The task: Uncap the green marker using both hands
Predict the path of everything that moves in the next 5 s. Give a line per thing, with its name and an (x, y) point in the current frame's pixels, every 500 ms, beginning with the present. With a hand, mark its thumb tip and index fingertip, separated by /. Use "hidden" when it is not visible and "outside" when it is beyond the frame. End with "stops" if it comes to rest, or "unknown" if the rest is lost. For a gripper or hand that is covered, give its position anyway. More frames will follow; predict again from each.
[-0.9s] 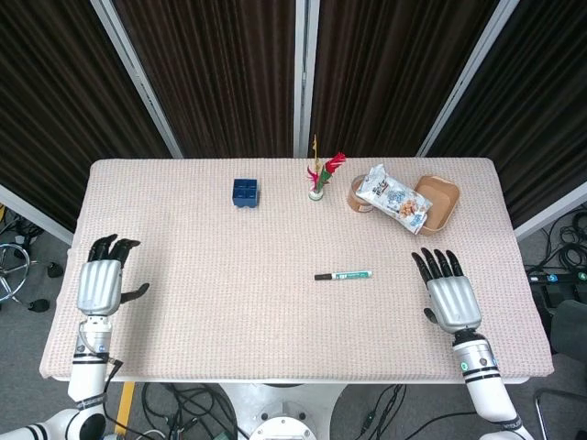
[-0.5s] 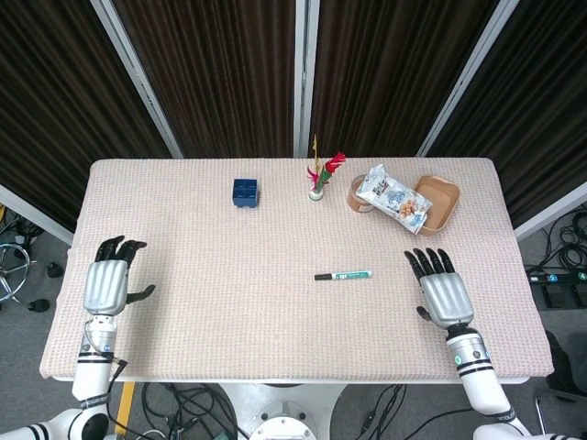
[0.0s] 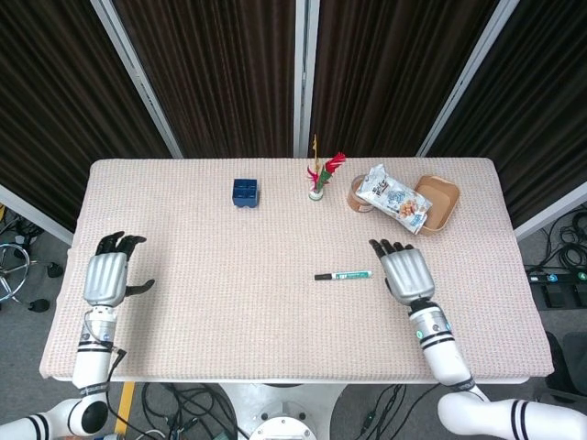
green and white marker: (348, 275) (348, 275) (348, 275) (348, 275) (348, 275) (348, 275) (348, 272) (343, 260) (328, 249) (309, 249) (287, 247)
black marker cap: (323, 277) (323, 277) (323, 277) (323, 277) (323, 277) (323, 277) (324, 276) (318, 263) (302, 251) (282, 251) (260, 250)
left robot hand: (153, 281)/(145, 239) (159, 280)/(151, 239) (160, 283)/(154, 242) (160, 285)/(155, 244) (160, 286)/(156, 245) (160, 286)/(155, 245) (159, 286)/(154, 245) (171, 269)/(166, 228) (199, 261)/(195, 224) (230, 262)/(228, 228) (238, 261)/(236, 230)
right robot hand: (386, 279)/(371, 241) (359, 275)/(350, 257) (363, 276)/(356, 260) (363, 277)/(357, 264) (359, 278)/(353, 269) (359, 278)/(353, 269) (359, 274)/(354, 265) (355, 264)/(350, 252) (340, 253)/(335, 238) (320, 254)/(315, 237) (298, 251)/(293, 235)

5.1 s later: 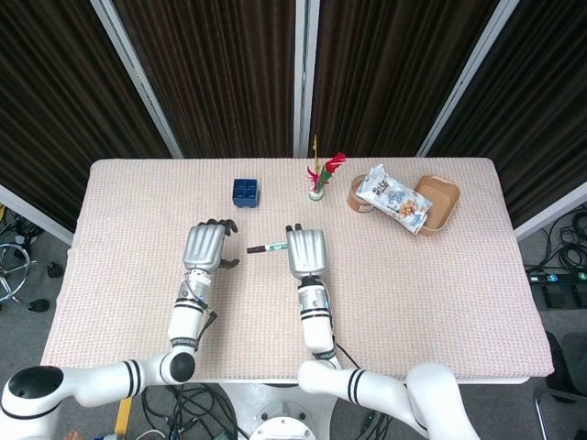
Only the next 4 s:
green and white marker: (283, 246) (282, 245) (282, 244) (280, 243) (281, 239) (313, 233) (354, 256) (366, 283) (364, 291)
black marker cap: (256, 249) (255, 248) (255, 246) (254, 245) (243, 244) (213, 238) (203, 262) (204, 269) (204, 269)
left robot hand: (238, 261)/(237, 231) (253, 255)/(251, 229) (253, 252)/(251, 236) (254, 249)/(251, 240) (245, 246)/(241, 239) (215, 240)/(209, 235) (205, 266)/(200, 256) (204, 278)/(200, 247) (185, 267)/(179, 233)
right robot hand: (293, 250)/(289, 234) (293, 249)/(288, 233) (293, 249)/(288, 233) (290, 249)/(285, 232) (287, 244)/(282, 228) (325, 238)/(321, 222) (367, 259)/(362, 247) (381, 275)/(375, 258) (398, 276)/(395, 243)

